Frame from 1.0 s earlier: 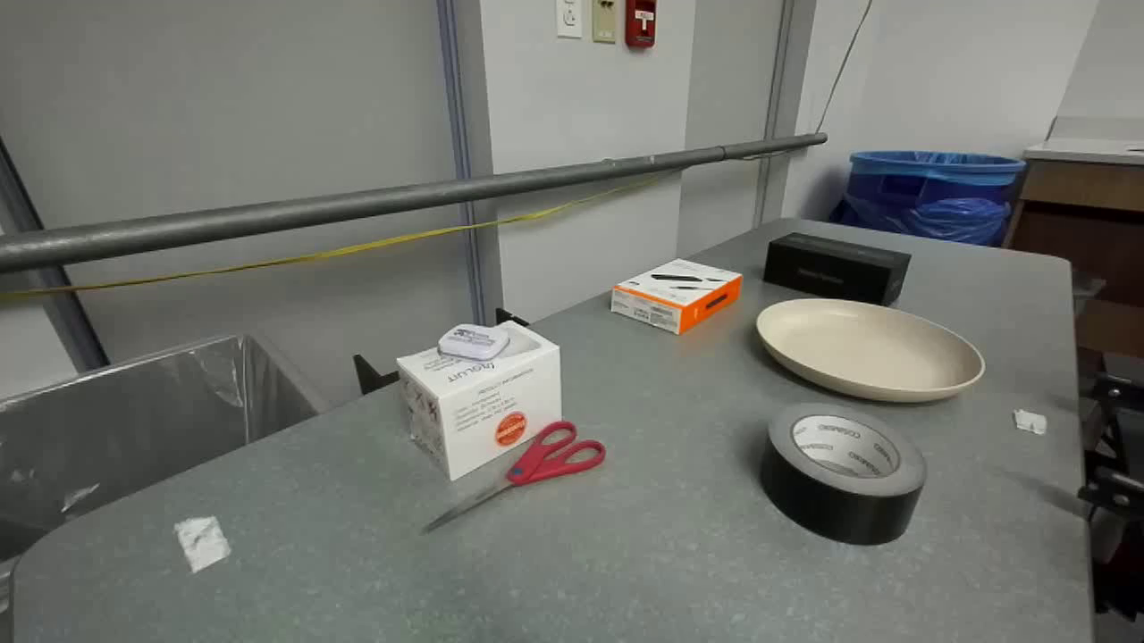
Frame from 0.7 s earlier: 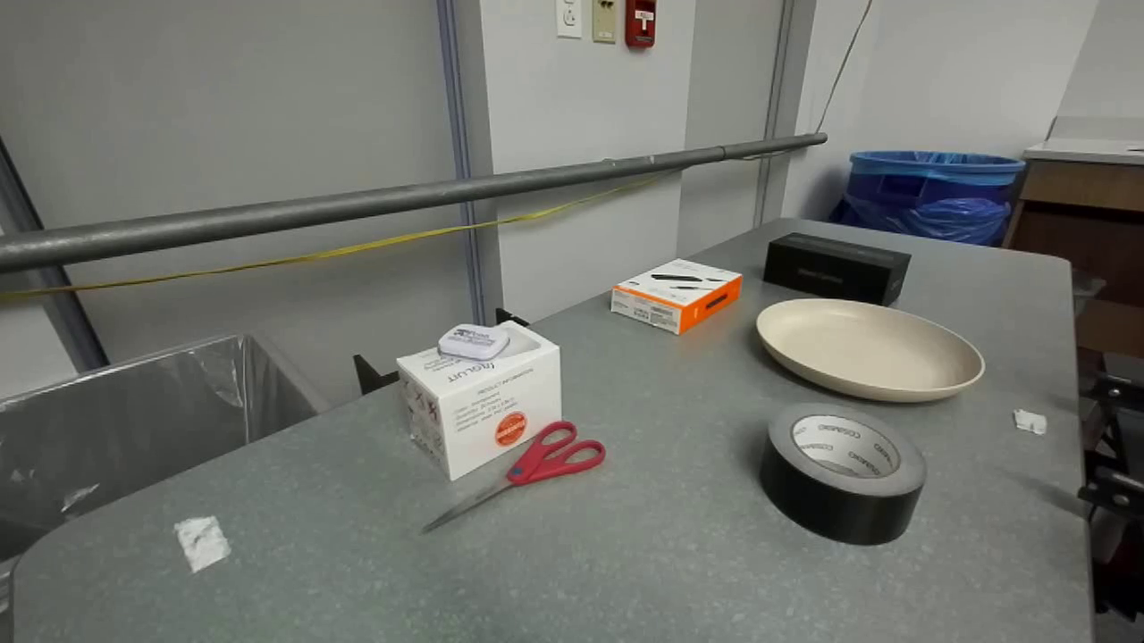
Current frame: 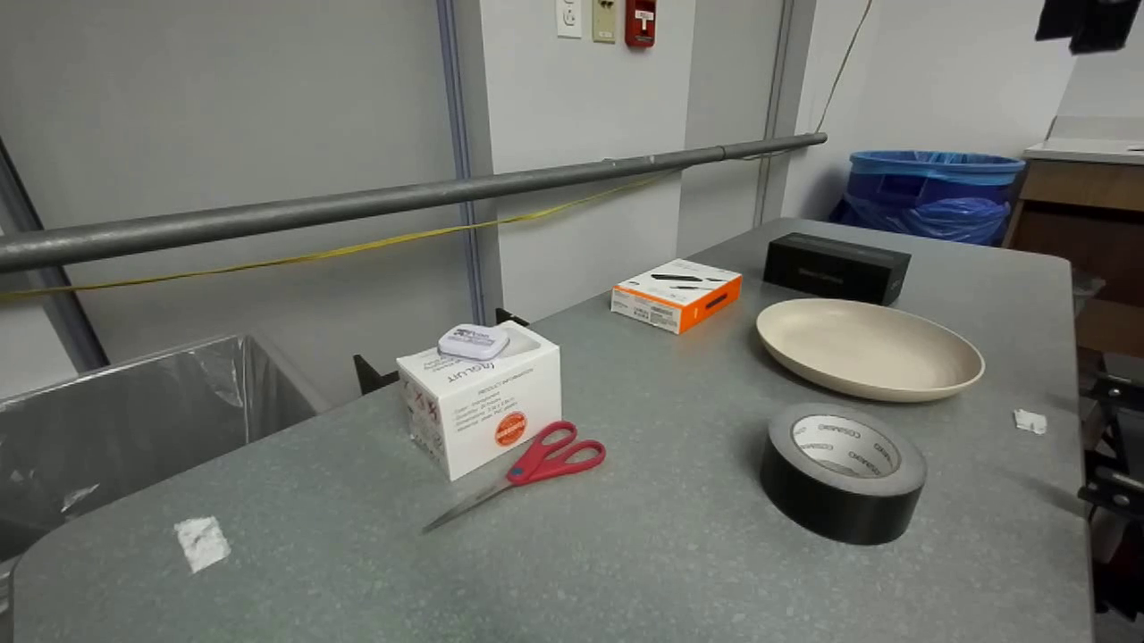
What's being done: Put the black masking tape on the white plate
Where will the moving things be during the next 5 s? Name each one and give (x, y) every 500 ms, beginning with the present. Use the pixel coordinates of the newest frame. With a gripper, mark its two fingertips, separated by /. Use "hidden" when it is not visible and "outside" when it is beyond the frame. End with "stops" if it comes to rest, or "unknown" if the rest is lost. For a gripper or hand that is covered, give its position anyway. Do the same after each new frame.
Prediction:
black tape roll: (842, 472) (842, 472) (842, 472) (842, 472) (842, 472) (842, 472) (842, 472) (846, 434) (854, 371) (861, 308) (863, 325)
black robot gripper: (1094, 50)/(1053, 37) (1070, 109)/(1028, 87) (972, 218)/(949, 184) (880, 350)/(870, 293) (876, 375)/(864, 314) (878, 423)/(861, 354) (856, 450)/(839, 400) (848, 419)/(836, 389) (858, 358)/(853, 338) (868, 297)/(869, 287) (876, 318)/(883, 311)

